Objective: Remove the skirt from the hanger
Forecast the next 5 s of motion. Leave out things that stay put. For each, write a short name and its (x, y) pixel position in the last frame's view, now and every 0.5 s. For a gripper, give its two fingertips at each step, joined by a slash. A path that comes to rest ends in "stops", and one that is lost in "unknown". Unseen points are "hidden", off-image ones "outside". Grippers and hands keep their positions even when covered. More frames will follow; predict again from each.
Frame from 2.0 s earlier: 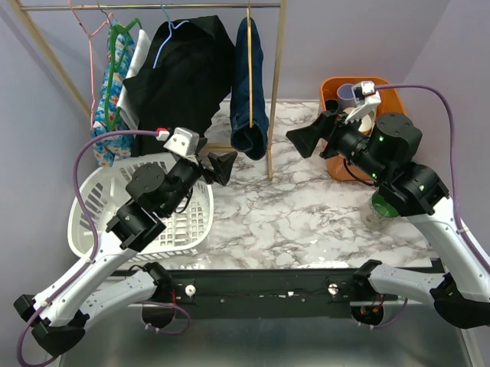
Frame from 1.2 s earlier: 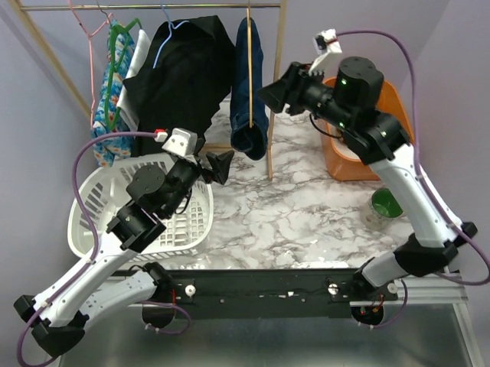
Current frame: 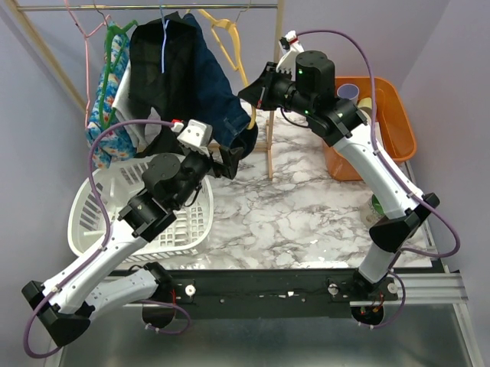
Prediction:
blue denim skirt: (220, 92) (228, 90) (233, 89) (241, 103) (246, 116) (261, 107) (240, 119) (157, 131) (156, 181) (164, 195) (157, 203)
yellow hanger: (227, 55) (240, 51) (247, 50) (261, 67) (269, 81) (295, 75) (298, 90) (305, 81) (313, 77) (321, 78) (323, 78)
black pleated skirt: (165, 83) (173, 83) (175, 83) (172, 83) (173, 83) (173, 85) (175, 89) (186, 90) (191, 93) (188, 92) (185, 90)
light blue wire hanger: (164, 52) (173, 51) (175, 50) (174, 50) (174, 50) (174, 50) (170, 50) (174, 49) stops
robot's left gripper: (212, 136)/(242, 147) (215, 117)/(247, 130) (227, 117)/(256, 134) (241, 128)/(266, 151) (271, 150)/(271, 150) (246, 138)/(247, 139) (172, 106)/(173, 107) (76, 88)/(78, 89) (109, 90)/(111, 90) (129, 102)/(130, 102) (105, 153)/(106, 152)
robot's right gripper: (239, 92)/(239, 92) (248, 86)/(248, 86) (256, 86)/(256, 86) (275, 104)/(275, 104) (278, 120)/(278, 120) (309, 115)/(310, 115) (322, 119)/(322, 119) (329, 113)/(329, 113) (340, 113)/(340, 113) (348, 118)/(348, 118) (351, 120)/(351, 120)

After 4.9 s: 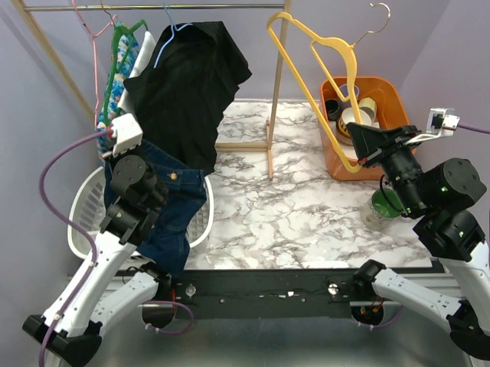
yellow hanger: (324, 77) (320, 86) (327, 99) (311, 109) (271, 100) (268, 64) (253, 52) (261, 59) (266, 65) stops
robot's left gripper: (108, 146)/(109, 146) (106, 181)/(129, 163) (100, 177)/(126, 152) (132, 141)/(167, 135) (160, 164)/(191, 160) (156, 207)/(184, 195) (156, 220)/(183, 207) (176, 215)/(176, 215) (161, 200)/(162, 200) (154, 155)/(184, 149) (139, 80)/(175, 80)
robot's right gripper: (351, 120)/(351, 120) (350, 124)/(350, 124) (353, 134)/(353, 134) (355, 142)/(355, 142) (299, 116)/(299, 115) (299, 80)/(299, 80) (277, 73)/(277, 73) (279, 78)/(279, 78) (272, 86)/(287, 84) (275, 90)/(303, 85) (299, 120)/(322, 110)

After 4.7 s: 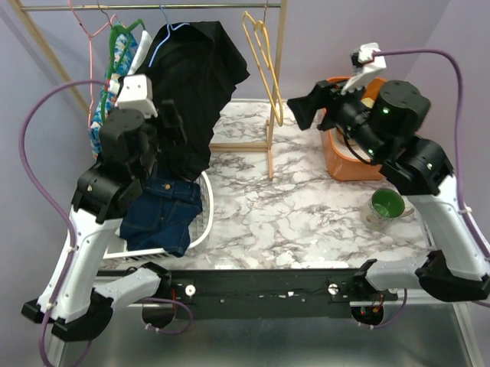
black pleated skirt: (180, 92) (182, 92) (183, 93) (186, 93) (187, 94) (188, 96) (190, 102) (205, 126) (213, 136) (211, 146) (203, 161)
light blue wire hanger: (174, 49) (175, 49) (175, 49) (177, 49) (178, 49) (178, 50) (181, 55) (195, 82) (207, 94) (208, 99) (205, 104)
robot's left gripper: (147, 121)/(181, 117) (129, 63)/(165, 63) (127, 68)/(159, 69) (149, 76)/(162, 78) (164, 71)/(164, 71) (165, 67)/(166, 67) (163, 92)/(163, 92) (176, 128)/(176, 128) (189, 135)/(189, 136) (190, 137)/(191, 137) (154, 134)/(186, 154)
robot's right gripper: (287, 99)/(315, 92) (299, 126)/(320, 115) (299, 127)/(320, 115) (297, 128)/(317, 116) (298, 125)/(318, 114) (299, 117)/(319, 106) (277, 95)/(295, 84) (223, 69)/(240, 56) (193, 78)/(210, 62) (191, 72)/(192, 71) (189, 70)/(189, 70)

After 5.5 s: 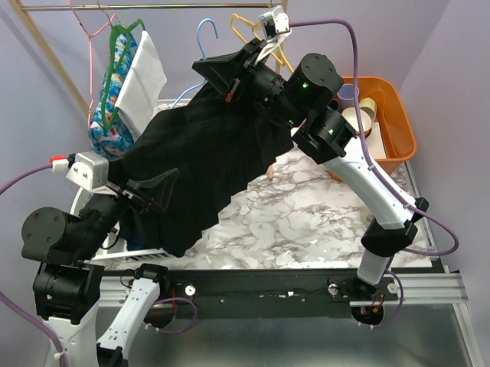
black pleated skirt: (199, 158) (194, 151) (194, 150) (186, 147) (185, 147) (189, 151) (188, 153) (191, 157) (184, 156) (171, 146) (169, 142)
light blue wire hanger: (211, 97) (213, 92) (216, 93) (216, 98) (218, 100) (219, 103) (219, 106) (230, 92) (247, 64) (253, 44) (228, 37)
robot's left gripper: (144, 150)/(178, 166) (153, 157)/(168, 164) (136, 151)/(136, 151) (117, 144)/(117, 144) (113, 136)/(113, 136) (110, 134)/(110, 134) (108, 137)/(108, 137) (116, 140)/(116, 140) (106, 144)/(106, 144) (90, 133)/(90, 133) (96, 136)/(96, 136)
robot's right gripper: (195, 62)/(196, 62) (202, 53)/(203, 52) (221, 53)/(222, 53) (229, 60)/(229, 60) (236, 64)/(237, 64) (246, 67)/(246, 67) (247, 72)/(247, 72) (259, 73)/(259, 73) (329, 46)/(329, 46) (316, 35)/(316, 35) (281, 34)/(281, 33)

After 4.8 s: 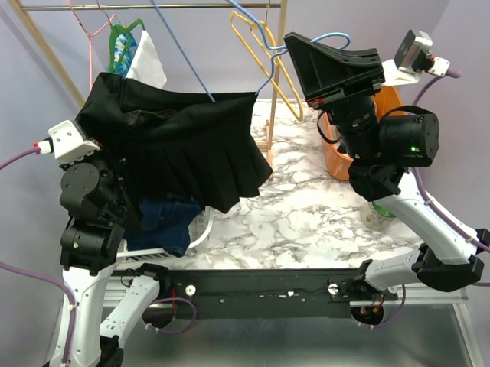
black pleated skirt: (170, 144) (167, 140) (168, 134) (169, 133) (170, 135) (160, 156) (116, 165) (123, 178) (145, 193) (149, 193) (149, 196)
light blue wire hanger: (236, 40) (217, 34) (204, 20) (192, 18) (181, 30) (182, 41) (246, 43) (263, 51) (260, 62) (272, 68) (275, 74)
robot's left gripper: (97, 136)/(97, 136) (90, 134)/(90, 134) (95, 137)/(95, 137) (95, 138)/(95, 138) (93, 132)/(93, 132) (107, 126)/(107, 126) (38, 116)/(38, 116) (81, 117)/(81, 117) (114, 175)/(143, 162) (109, 162)/(136, 145) (127, 183)/(145, 168)
robot's right gripper: (294, 32)/(294, 32) (273, 27)/(273, 27) outside outside outside outside (313, 3)/(312, 2) (306, 38)/(306, 37) (313, 51)/(313, 50) (330, 59)/(330, 58) (329, 74)/(330, 74)

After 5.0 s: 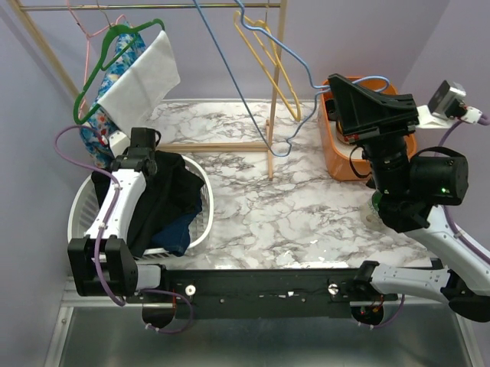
light blue wire hanger: (276, 75) (294, 73) (269, 79) (251, 89) (252, 86) (260, 84) (253, 145) (268, 188) (248, 175) (245, 162) (219, 151)
robot's left gripper: (128, 185)/(145, 171) (135, 207)/(148, 191) (113, 182)/(128, 155) (131, 204)/(143, 176) (159, 237)/(172, 217) (152, 231)/(164, 213) (146, 180)/(167, 165) (167, 144)/(191, 149) (208, 158)/(218, 177) (216, 170)/(216, 170) (200, 161)/(200, 161)
robot's right gripper: (334, 75)/(334, 74) (355, 75)/(355, 75) (324, 78)/(324, 78) (296, 84)/(296, 84) (297, 83)/(297, 82) (308, 81)/(308, 81) (271, 119)/(271, 119) (270, 171)/(270, 170) (243, 153)/(243, 152) (243, 137)/(243, 136) (259, 138)/(277, 102)

